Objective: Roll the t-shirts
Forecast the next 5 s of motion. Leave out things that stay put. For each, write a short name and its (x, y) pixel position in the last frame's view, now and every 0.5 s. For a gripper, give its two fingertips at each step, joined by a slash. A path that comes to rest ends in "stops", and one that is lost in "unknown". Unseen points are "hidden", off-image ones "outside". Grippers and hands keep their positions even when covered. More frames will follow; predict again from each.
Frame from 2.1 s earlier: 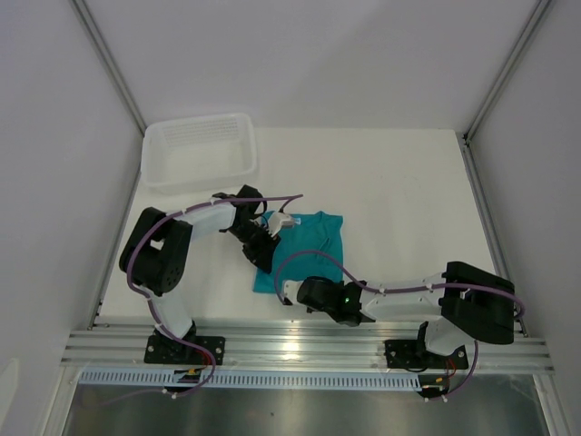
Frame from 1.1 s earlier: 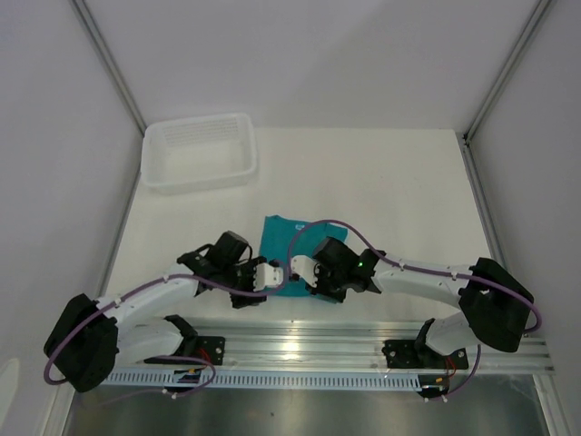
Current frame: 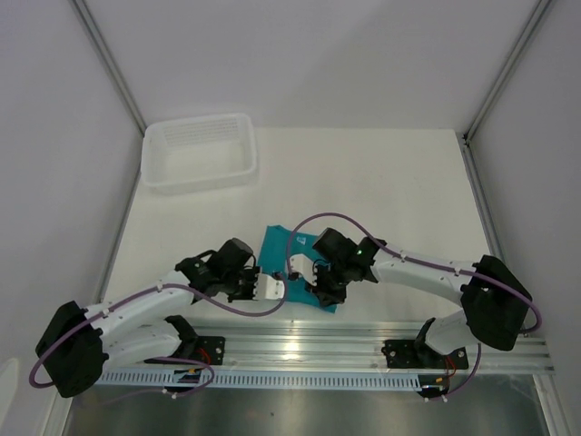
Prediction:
teal t-shirt: (299, 270) (295, 280) (294, 276) (292, 276) (288, 284) (287, 286) (287, 278) (286, 276) stops
robot's left gripper: (255, 290)/(254, 293) (249, 300)/(248, 303) (257, 287)/(252, 309) (256, 298)/(256, 298) (249, 309)/(249, 309) (252, 291)/(252, 291) (253, 289)/(253, 289) (253, 283)/(253, 283) (254, 281)/(254, 281) (254, 278)/(255, 279) (254, 258)/(257, 264)
robot's right gripper: (321, 305)/(321, 305) (325, 313)/(325, 313) (322, 302)/(322, 302) (322, 302)/(322, 302) (319, 311)/(319, 311) (320, 299)/(320, 297) (327, 274)/(329, 269) (321, 262)/(322, 261) (287, 273)/(287, 273) (292, 272)/(292, 272) (294, 273)/(294, 273)

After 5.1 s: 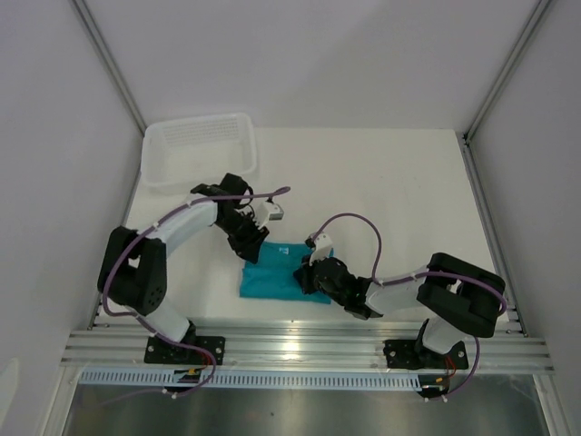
robot's left gripper: (253, 255)/(257, 262) (260, 277)/(260, 277) (251, 270)/(251, 271) (251, 272)/(252, 288) (250, 276)/(247, 300) (255, 263)/(254, 285) (252, 272)/(248, 296) (258, 266)/(254, 293) (262, 262)/(258, 288) (260, 271)/(259, 278) (255, 276)/(254, 281)
robot's right gripper: (294, 273)/(294, 273) (295, 272)/(295, 272) (297, 272)/(297, 272) (298, 271)/(298, 271) (299, 271)/(299, 271) (300, 270)/(300, 270) (300, 270)/(300, 270) (300, 269)/(300, 269) (302, 269)/(302, 269) (307, 266)/(307, 266) (307, 295)/(310, 286)

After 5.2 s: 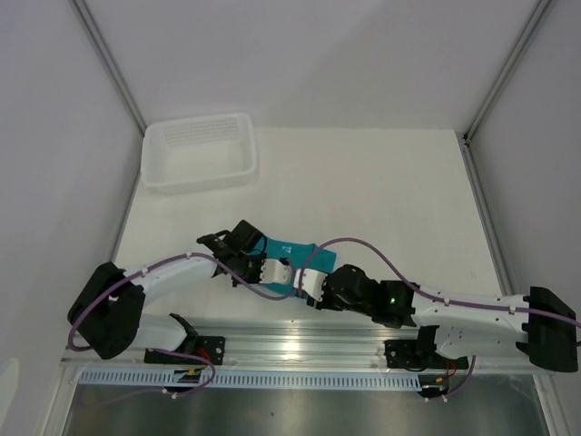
teal t-shirt: (289, 267) (287, 267) (286, 267) (284, 277) (282, 298) (283, 298) (284, 296) (283, 303) (287, 298) (289, 287) (290, 285)
robot's left gripper: (254, 279)/(254, 282) (255, 281)/(255, 284) (254, 282)/(254, 285) (253, 290)/(252, 294) (247, 307)/(247, 311) (248, 294)/(247, 303) (250, 284)/(250, 291) (246, 295)/(246, 295) (253, 283)/(253, 283) (255, 275)/(255, 275) (257, 272)/(257, 272)
robot's right gripper: (315, 294)/(318, 283) (318, 303)/(318, 287) (316, 298)/(318, 283) (319, 297)/(319, 297) (319, 310)/(319, 310) (318, 307)/(318, 307) (320, 301)/(320, 301) (320, 306)/(320, 306) (324, 298)/(324, 298) (329, 289)/(331, 284) (327, 257)/(329, 256)

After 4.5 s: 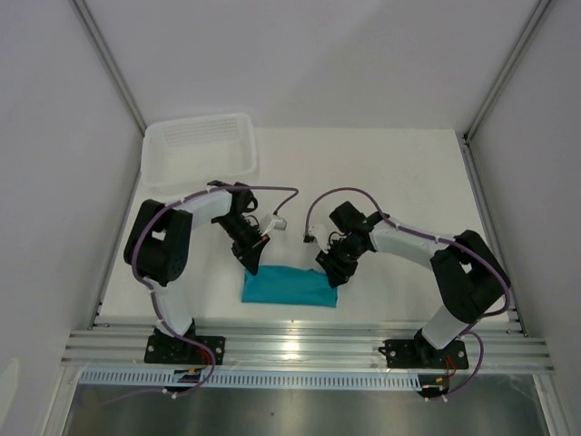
teal t-shirt: (290, 286) (290, 284) (290, 283) (290, 279) (290, 276) (289, 275) (288, 273) stops
robot's left gripper: (256, 274)/(256, 274) (257, 272)/(257, 272) (257, 272)/(257, 272) (254, 268)/(257, 271) (252, 237)/(255, 241) (255, 266)/(257, 269) (254, 266)/(254, 267) (253, 262)/(254, 264) (267, 263)/(269, 266) (262, 267)/(263, 270) (262, 267)/(263, 269)
robot's right gripper: (331, 285)/(334, 279) (319, 261)/(319, 261) (288, 276)/(288, 276) (290, 270)/(290, 270) (289, 268)/(289, 268) (288, 266)/(288, 266) (294, 260)/(294, 260) (299, 255)/(299, 255) (298, 254)/(298, 254) (302, 243)/(302, 243) (308, 238)/(308, 238)

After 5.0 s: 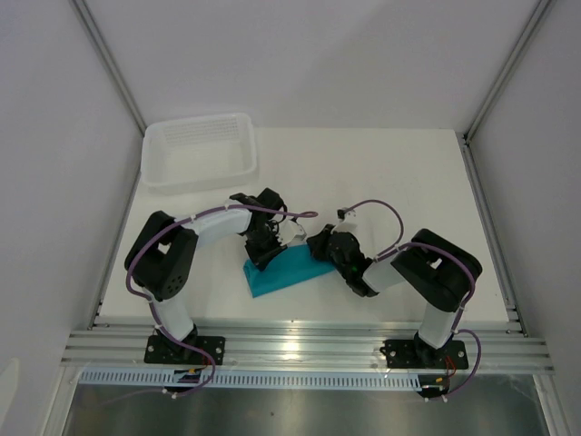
robot's left gripper: (262, 267)/(263, 269) (262, 266)/(263, 270) (261, 266)/(263, 270) (260, 264)/(262, 269) (256, 260)/(259, 265) (243, 256)/(249, 262) (239, 263)/(246, 268) (236, 269)/(244, 274) (233, 271)/(242, 276) (237, 275)/(237, 275) (238, 266)/(238, 266)
robot's right gripper: (308, 238)/(308, 238) (320, 239)/(320, 239) (328, 221)/(343, 221) (327, 252)/(339, 251) (326, 258)/(330, 258) (326, 258)/(329, 259) (324, 264)/(329, 264) (320, 265)/(327, 266) (317, 262)/(324, 263) (318, 264)/(319, 264) (318, 267)/(318, 267)

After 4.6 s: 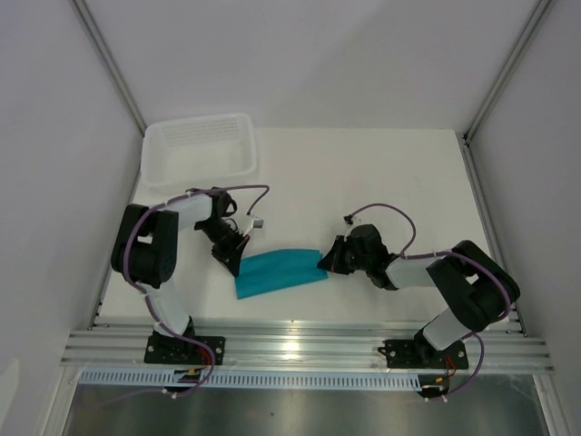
robot's left gripper: (237, 275)/(237, 275) (239, 263)/(239, 263) (234, 253)/(241, 256) (209, 231)/(233, 242) (159, 170)/(187, 173) (209, 247)/(229, 251) (226, 262)/(244, 262) (233, 265)/(244, 264) (239, 264)/(239, 264) stops

